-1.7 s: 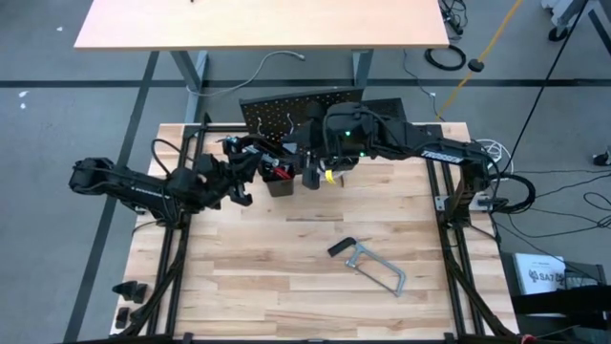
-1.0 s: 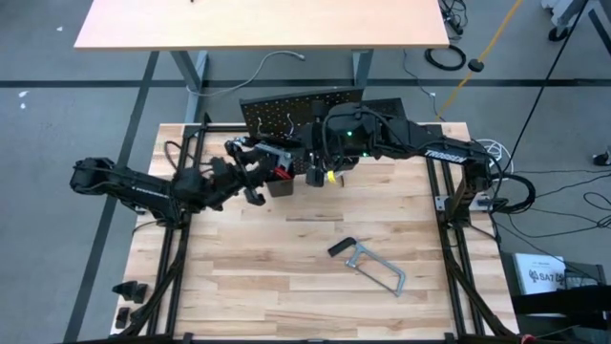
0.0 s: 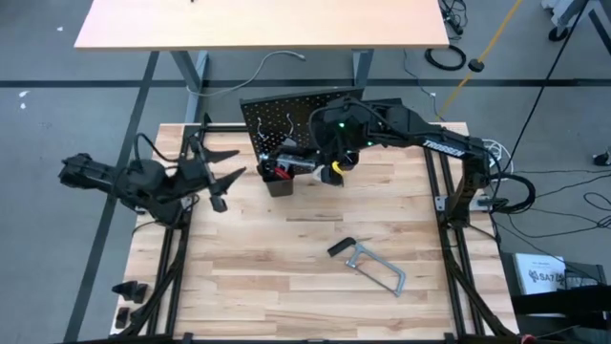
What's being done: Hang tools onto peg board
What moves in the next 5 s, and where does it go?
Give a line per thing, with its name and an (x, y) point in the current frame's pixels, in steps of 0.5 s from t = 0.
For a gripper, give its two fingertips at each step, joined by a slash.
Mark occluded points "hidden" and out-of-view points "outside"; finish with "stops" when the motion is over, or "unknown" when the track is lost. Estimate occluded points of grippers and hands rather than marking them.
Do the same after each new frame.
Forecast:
small black hacksaw: (289, 158) (284, 165) (278, 172) (278, 172) (279, 170) (277, 165) (269, 160) (264, 153) (271, 138) (275, 135) (276, 134)
robot's left gripper: (243, 153)/(249, 169) (261, 154)/(266, 171) (269, 162)/(272, 178) (270, 167)/(271, 175) (269, 168)/(269, 170) (263, 161)/(263, 161) (233, 161)/(233, 162) (243, 153)/(243, 154) (253, 137)/(253, 138) (253, 137)/(253, 137) (256, 133)/(256, 134)
robot's right gripper: (305, 157)/(305, 154) (295, 169)/(295, 165) (295, 172)/(294, 168) (295, 171)/(294, 167) (295, 171)/(294, 167) (302, 172)/(302, 151) (320, 172)/(319, 151) (328, 177)/(327, 156) (349, 178)/(350, 158) (355, 179)/(356, 159) (354, 179)/(355, 160)

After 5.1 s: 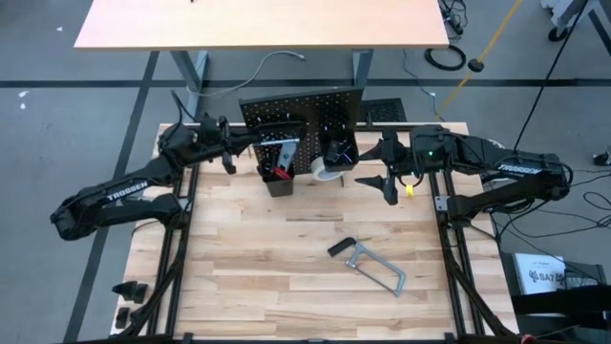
robot's left gripper: (258, 134)/(258, 134) (259, 136)/(259, 137) (257, 136)/(257, 137) (257, 137)/(258, 138) (257, 136)/(258, 141) (245, 135)/(246, 142) (233, 148)/(234, 156) (252, 169)/(252, 178) (271, 219)/(270, 228) (282, 249)/(281, 257) (287, 258)/(285, 266)
robot's right gripper: (354, 179)/(355, 160) (355, 180)/(355, 160) (355, 180)/(355, 160) (354, 180)/(355, 161) (354, 180)/(355, 161) (355, 181)/(356, 162) (354, 186)/(354, 168) (351, 208)/(348, 191) (354, 249)/(355, 233) (367, 266)/(373, 249) (381, 267)/(387, 252)

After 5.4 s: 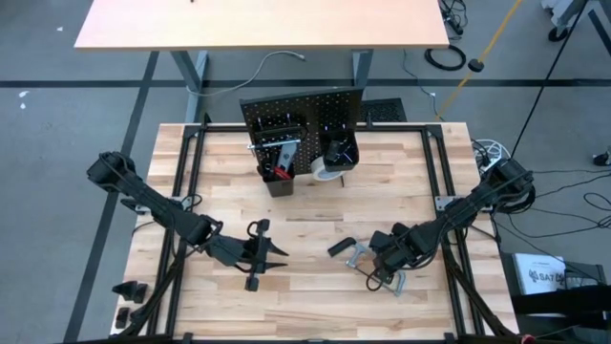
grey hacksaw with black handle: (368, 265) (368, 265) (360, 257) (352, 250) (344, 239) (336, 226) (330, 216) (326, 212) (325, 212) (325, 210) (316, 196)
robot's left gripper: (289, 256)/(287, 264) (289, 256)/(287, 264) (289, 256)/(288, 265) (280, 245)/(278, 254) (272, 223)/(271, 229) (279, 211)/(279, 217) (290, 214)/(291, 220) (291, 217)/(293, 222) (292, 218)/(293, 220) (292, 217)/(293, 219) (287, 208)/(287, 211)
robot's right gripper: (379, 262)/(384, 251) (377, 261)/(381, 253) (379, 258)/(379, 257) (369, 243)/(369, 242) (349, 222)/(349, 221) (343, 209)/(343, 208) (337, 198)/(337, 196) (333, 199)/(333, 197) (332, 199)/(332, 198) (333, 204)/(333, 197) (343, 212)/(345, 195)

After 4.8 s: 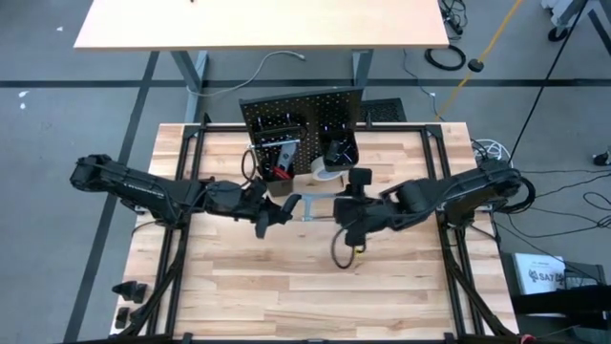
grey hacksaw with black handle: (325, 207) (303, 178) (284, 152) (272, 142) (276, 141) stops
robot's left gripper: (291, 213)/(292, 216) (266, 190)/(267, 194) (242, 161)/(243, 165) (235, 153)/(237, 158) (243, 150)/(244, 154) (242, 148)/(243, 152) (241, 145)/(242, 149) (239, 139)/(241, 147) (239, 142)/(242, 150) (241, 138)/(244, 147) (242, 137)/(244, 140)
robot's right gripper: (336, 209)/(337, 196) (360, 204)/(364, 188) (371, 198)/(377, 184) stops

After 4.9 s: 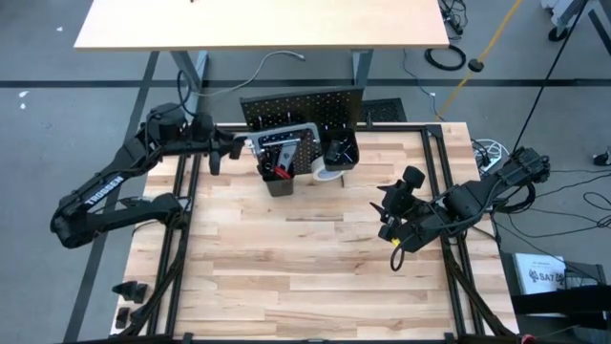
grey hacksaw with black handle: (277, 142) (278, 135) (281, 141) (282, 137) (286, 140) (286, 140) (283, 139) (273, 147) (261, 157) stops
robot's left gripper: (243, 138)/(244, 142) (243, 135)/(244, 139) (249, 140)/(250, 144) (247, 131)/(248, 135) (254, 137)/(255, 140) (252, 131)/(255, 138) (252, 134)/(255, 140) (254, 133)/(256, 140) (231, 141)/(233, 148) (232, 167)/(235, 171) (240, 189)/(243, 193)
robot's right gripper: (371, 202)/(377, 188) (371, 202)/(377, 188) (370, 202)/(377, 188) (370, 202)/(377, 188) (370, 202)/(377, 188) (370, 202)/(377, 188) (370, 203)/(376, 190) (348, 208)/(351, 192) (356, 210)/(360, 195) (353, 219)/(357, 205) (354, 220)/(358, 206)

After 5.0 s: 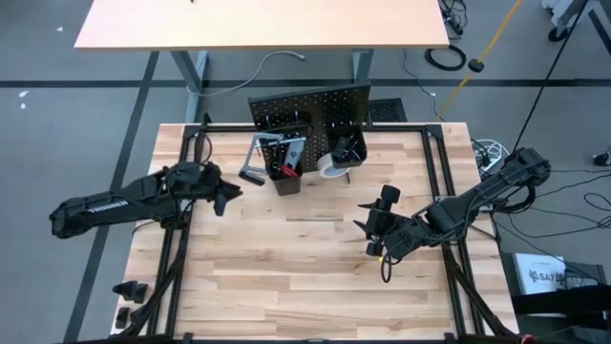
grey hacksaw with black handle: (261, 157) (261, 157) (261, 156) (261, 156) (263, 154) (273, 152) (269, 154) stops
robot's left gripper: (240, 189)/(243, 193) (239, 181)/(242, 186) (242, 178)/(245, 184) (239, 173)/(242, 179) (243, 169)/(246, 176) (246, 169)/(247, 172) (245, 163)/(246, 165) (247, 167)/(248, 170) (241, 151)/(243, 163) (239, 156)/(245, 167) (247, 149)/(251, 160)

